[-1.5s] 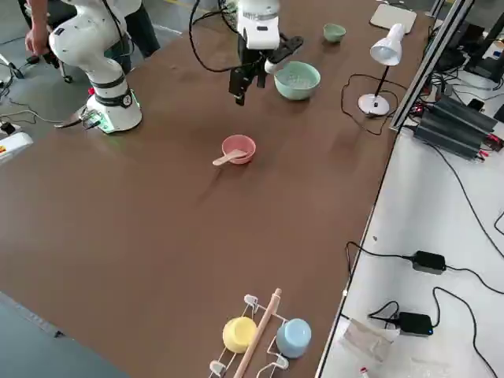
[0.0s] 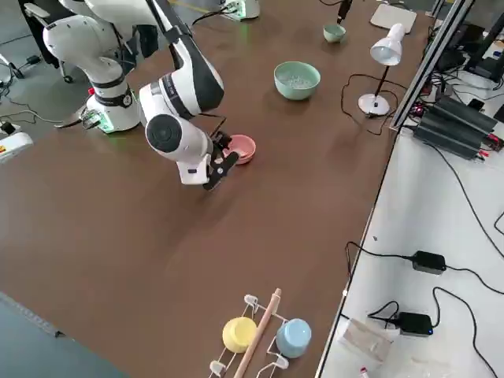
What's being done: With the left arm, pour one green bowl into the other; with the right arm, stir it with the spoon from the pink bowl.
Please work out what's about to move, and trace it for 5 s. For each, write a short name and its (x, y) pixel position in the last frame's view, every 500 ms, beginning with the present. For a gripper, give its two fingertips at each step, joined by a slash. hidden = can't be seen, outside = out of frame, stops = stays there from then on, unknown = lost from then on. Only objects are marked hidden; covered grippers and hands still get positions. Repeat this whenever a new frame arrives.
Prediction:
small green bowl: (334, 33) (334, 33) (338, 28) (343, 23) (346, 18) (343, 12) (340, 6) (333, 10) (323, 21) (323, 28) (325, 34)
robot's left gripper: (339, 22)/(343, 18) (337, 28)/(339, 25) (336, 30)/(338, 28) (339, 27)/(339, 27) (349, 10)/(349, 10) outside outside outside (318, 11)/(317, 10) (323, 21)/(322, 20) (320, 27)/(320, 26)
robot's right gripper: (208, 169)/(226, 148) (211, 174)/(226, 153) (212, 174)/(225, 154) (215, 172)/(224, 153) (214, 167)/(220, 149) (211, 171)/(215, 156) (219, 164)/(223, 150) (220, 163)/(223, 151) (221, 163)/(223, 153) stops

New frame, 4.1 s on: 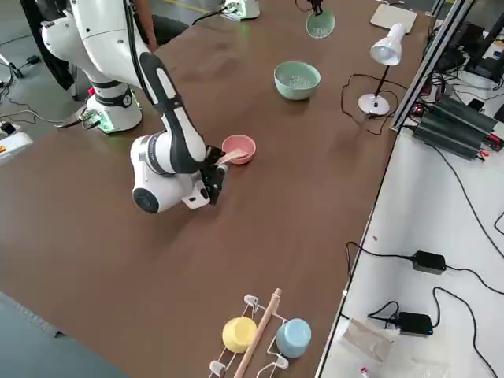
small green bowl: (320, 24) (323, 29) (326, 35) (322, 39) (319, 43) (318, 41) (317, 40) (319, 36) (325, 28) (332, 21) (343, 8)
pale pink spoon: (231, 157) (231, 157) (231, 157) (231, 156) (231, 156) (232, 152) (234, 147) (235, 145) hidden hidden (301, 43)
robot's left gripper: (318, 13)/(317, 13) (322, 22)/(322, 22) (320, 29)/(319, 29) (313, 37)/(313, 37) (314, 38)/(313, 38) (315, 36)/(315, 35) (311, 32)/(311, 31) (308, 29)/(308, 29) (313, 34)/(312, 34) (323, 16)/(322, 15) outside
robot's right gripper: (221, 163)/(223, 153) (221, 163)/(223, 154) (221, 163)/(223, 156) (221, 162)/(222, 158) (221, 161)/(222, 160) (222, 162)/(222, 160) (220, 156)/(221, 155) (226, 150)/(227, 148) (243, 125)/(244, 124) (264, 90)/(265, 89) (297, 41)/(298, 40)

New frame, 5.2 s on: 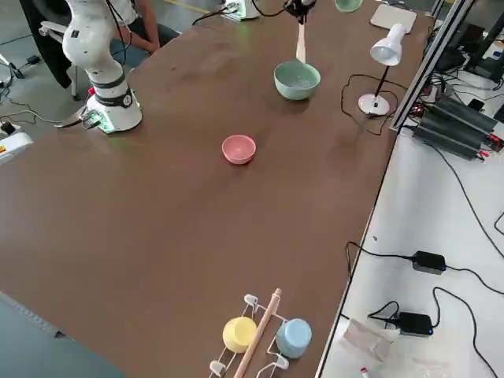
small green bowl: (348, 2) (346, 11) (343, 21) (341, 29) (339, 31) (338, 33) stops
pale pink spoon: (301, 43) (298, 51) (295, 58) (294, 65) (297, 68) (300, 70) (302, 71) (303, 69) (303, 69) (300, 67) (298, 58)
robot's left gripper: outside outside (341, 14)/(341, 14) (338, 23)/(337, 23) (337, 28)/(337, 25) (350, 13)/(347, 4) outside outside outside outside outside
robot's right gripper: (301, 22)/(302, 22) (299, 28)/(300, 27) (297, 46)/(298, 45) (294, 51)/(295, 51) (300, 46)/(301, 46) (305, 56)/(306, 55) (300, 56)/(301, 56) (302, 52)/(303, 52) (306, 57)/(307, 56) (300, 57)/(301, 57) (301, 46)/(302, 46)

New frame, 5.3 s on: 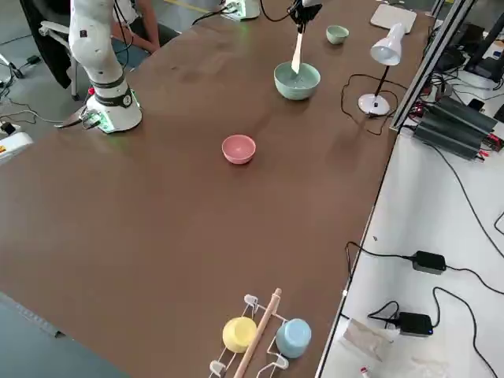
pale pink spoon: (297, 53) (288, 64) (278, 75) (272, 82) hidden hidden hidden (234, 145) stops
robot's right gripper: (300, 31)/(301, 31) (297, 30)/(298, 30) (287, 54)/(288, 54) (268, 78)/(269, 77) (251, 100)/(252, 99) (232, 122)/(233, 120) (227, 136)/(228, 134) (227, 145)/(228, 143) (227, 148)/(227, 146) stops

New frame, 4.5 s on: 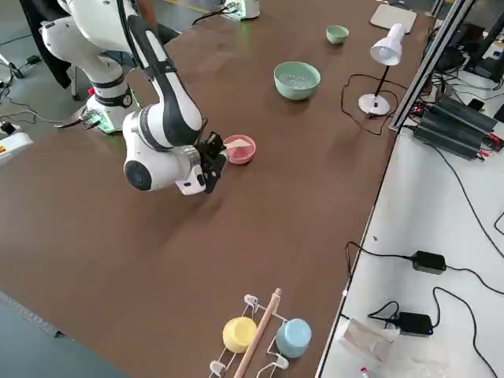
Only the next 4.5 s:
pale pink spoon: (234, 145) (234, 146) (234, 147) (232, 149) (229, 156) stops
robot's right gripper: (223, 149)/(224, 147) (224, 150)/(224, 148) (224, 151)/(224, 149) (222, 154)/(223, 150) (219, 160)/(224, 146) (217, 164)/(225, 145) (217, 170)/(226, 147) (218, 172)/(230, 146) (236, 128)/(252, 104) (257, 70)/(274, 50)

